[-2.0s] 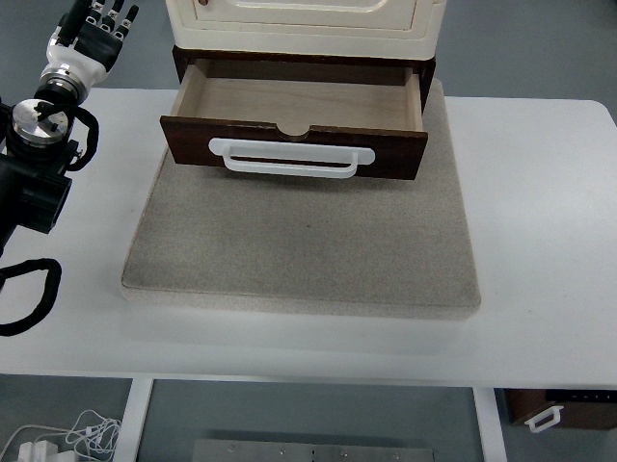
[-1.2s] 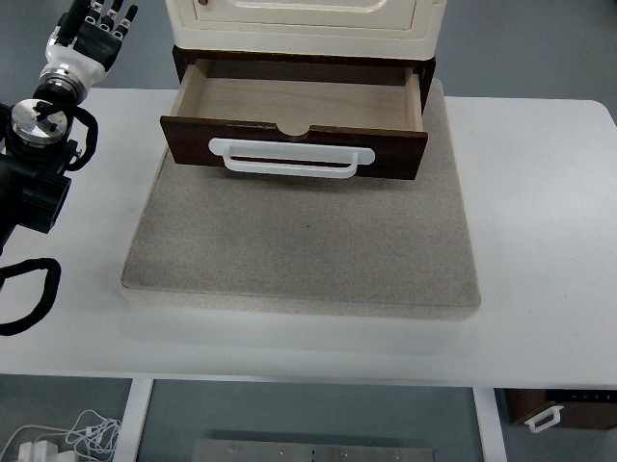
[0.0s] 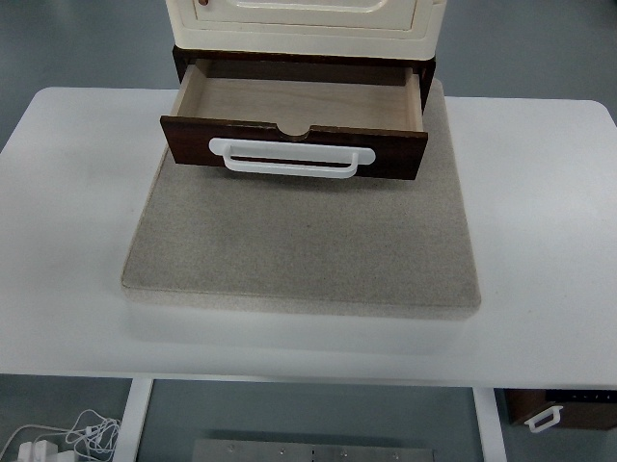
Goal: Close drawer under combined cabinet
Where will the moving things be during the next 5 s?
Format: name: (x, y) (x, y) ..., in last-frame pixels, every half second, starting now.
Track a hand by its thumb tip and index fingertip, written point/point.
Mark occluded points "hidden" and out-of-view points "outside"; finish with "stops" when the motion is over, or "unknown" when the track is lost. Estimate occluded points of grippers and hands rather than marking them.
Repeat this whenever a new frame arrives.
dark wooden drawer with white handle: (295, 122) (295, 122) (295, 122) (295, 122) (295, 122) (295, 122) (295, 122) (296, 122) (297, 114) (299, 108) (300, 103)
black and white robot hand: outside outside outside outside (419, 194)/(496, 75) (365, 277)/(439, 200) (304, 296)/(368, 240) (293, 271)/(348, 218) (307, 251)/(362, 198) (307, 236)/(357, 184) (304, 221)/(347, 170)

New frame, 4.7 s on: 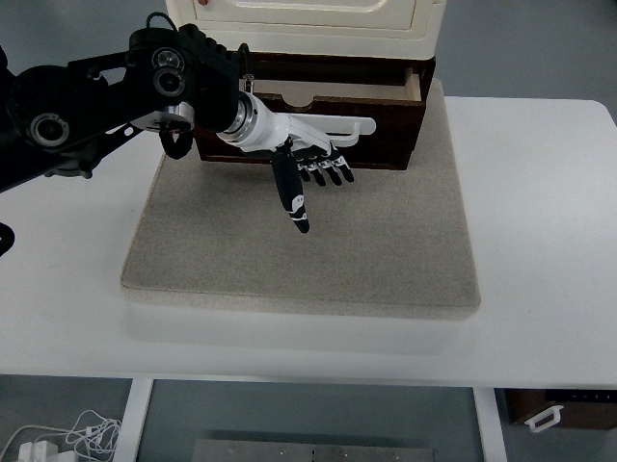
dark wooden drawer with white handle: (300, 105) (301, 101) (302, 97) (303, 93) stops
black and white robot hand: (306, 231)/(352, 180) (302, 214)/(344, 162) (299, 197)/(337, 145) (297, 183)/(331, 130) (300, 180)/(335, 128) (334, 189)/(378, 134) outside outside outside outside outside

